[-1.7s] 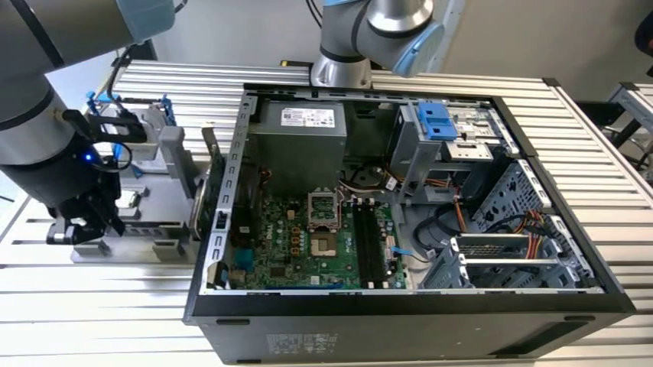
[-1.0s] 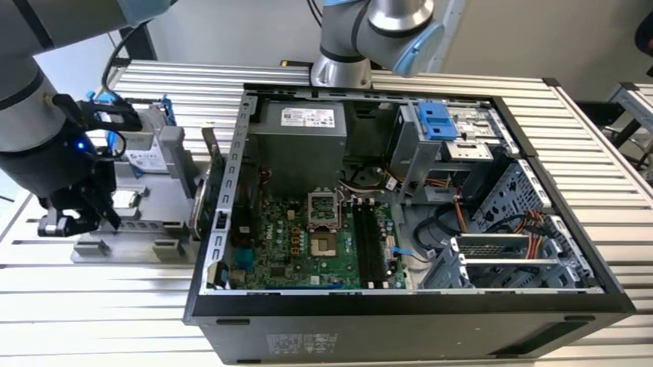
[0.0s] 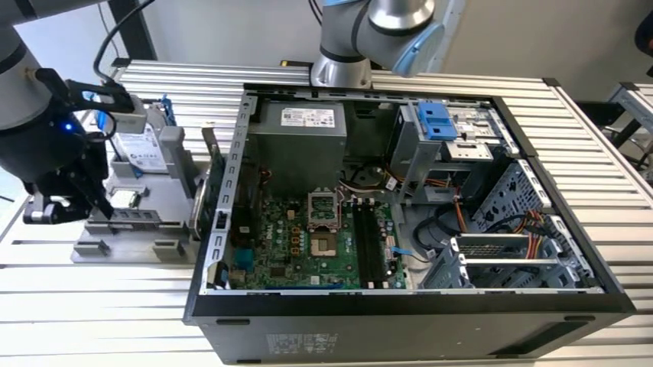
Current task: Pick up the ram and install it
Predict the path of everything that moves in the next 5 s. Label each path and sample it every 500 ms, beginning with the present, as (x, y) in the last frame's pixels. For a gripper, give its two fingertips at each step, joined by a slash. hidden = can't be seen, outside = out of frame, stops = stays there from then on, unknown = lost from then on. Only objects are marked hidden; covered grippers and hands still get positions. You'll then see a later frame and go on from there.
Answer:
RAM stick: (108, 215) (105, 210) (102, 205) (99, 201) (97, 198) (95, 195) (90, 189) (86, 184) (81, 179) (77, 173) (71, 167)
gripper: (103, 214)/(103, 214) (99, 209)/(99, 209) (96, 204)/(96, 204) (93, 200)/(93, 200) (91, 197)/(91, 197) (88, 194)/(88, 194) (85, 189)/(85, 189) (81, 184)/(81, 184) (77, 178)/(77, 178) (73, 172)/(73, 172) (68, 166)/(68, 166)

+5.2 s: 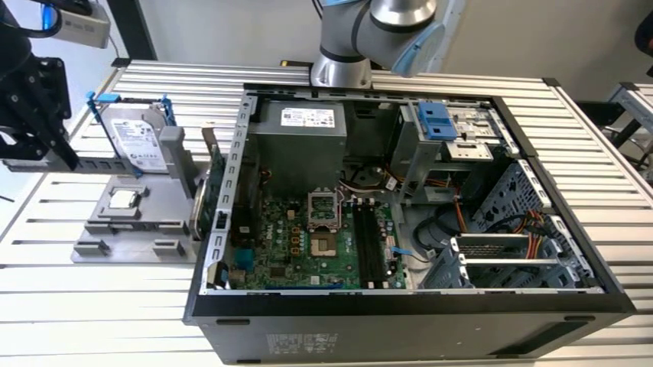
RAM stick: (69, 165) (64, 157) (60, 152) (57, 146) (57, 145) (57, 144) (61, 144) (66, 144) (69, 143) stops
gripper: (67, 163)/(67, 163) (62, 157)/(62, 157) (57, 150)/(57, 150) (53, 145)/(53, 145) (53, 143)/(53, 143) (52, 142)/(52, 142) (55, 142)/(55, 142) (64, 142)/(64, 142) stops

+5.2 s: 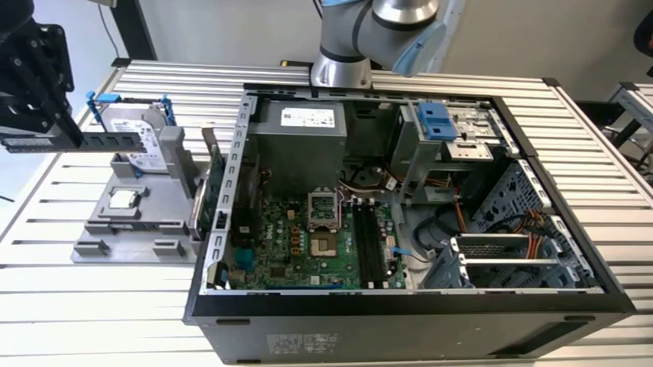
RAM stick: (73, 143) (79, 143) (82, 143) (86, 143) (89, 143) (92, 143) (97, 143) (101, 143) (105, 143) (111, 143) (117, 143)
gripper: (72, 141)/(72, 141) (76, 141)/(76, 141) (80, 141)/(80, 141) (85, 141)/(85, 141) (89, 141)/(89, 141) (92, 141)/(92, 141) (97, 141)/(97, 141) (101, 142)/(101, 142) (106, 142)/(106, 142) (112, 142)/(112, 142) (119, 142)/(119, 142)

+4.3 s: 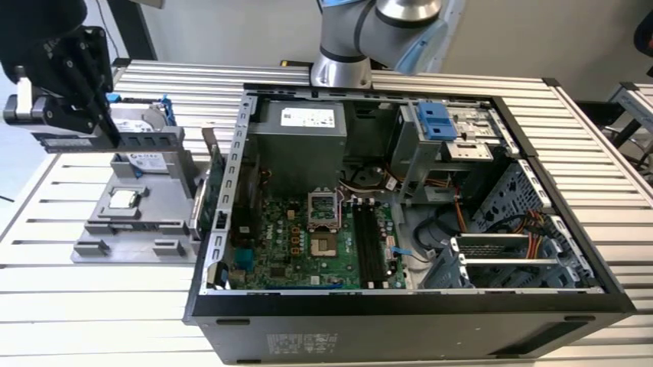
RAM stick: (108, 143) (115, 143) (121, 143) (128, 143) (135, 143) (142, 143) (149, 143) (156, 144) (163, 144) (171, 144) (178, 144)
gripper: (109, 142)/(109, 142) (116, 142)/(116, 142) (123, 142)/(123, 142) (129, 142)/(129, 142) (136, 142)/(136, 142) (143, 142)/(143, 142) (150, 143)/(150, 143) (157, 143)/(157, 143) (164, 143)/(164, 143) (172, 143)/(172, 143) (179, 143)/(179, 143)

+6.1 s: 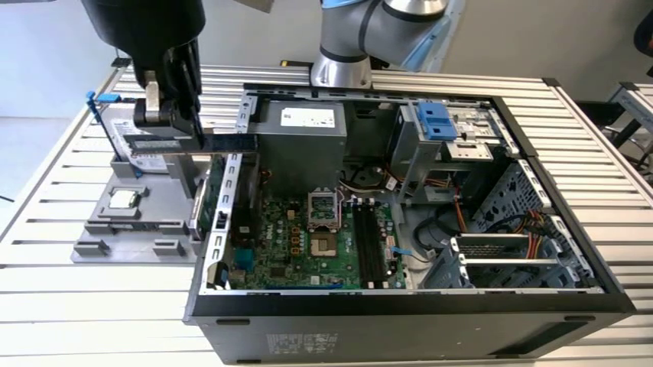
RAM stick: (192, 144) (201, 144) (210, 144) (218, 144) (227, 144) (240, 144) (251, 145) (258, 145) (265, 145) (272, 145) (279, 145)
gripper: (195, 144)/(195, 144) (203, 144)/(203, 144) (211, 144)/(211, 144) (219, 144)/(219, 144) (228, 144)/(228, 144) (245, 145)/(245, 145) (252, 145)/(252, 145) (259, 145)/(259, 145) (265, 145)/(265, 145) (273, 145)/(273, 145) (279, 145)/(279, 145)

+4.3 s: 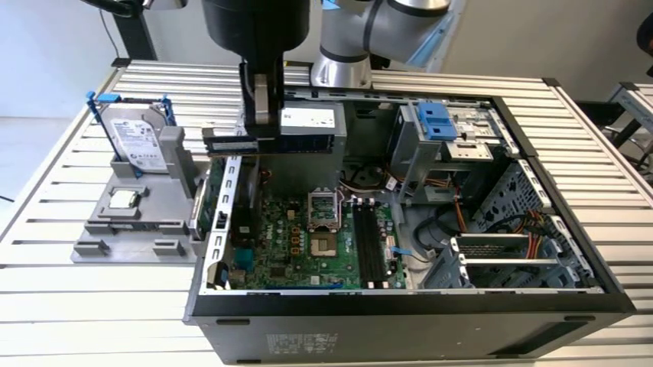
RAM stick: (269, 145) (276, 145) (283, 145) (290, 145) (296, 145) (303, 145) (309, 145) (316, 146) (322, 146) (328, 146) (334, 146)
gripper: (270, 145)/(270, 145) (276, 145)/(276, 145) (283, 146)/(283, 146) (290, 146)/(290, 146) (297, 146)/(297, 146) (303, 146)/(303, 146) (310, 146)/(310, 146) (316, 146)/(316, 146) (323, 146)/(323, 146) (329, 146)/(329, 146) (336, 147)/(336, 147)

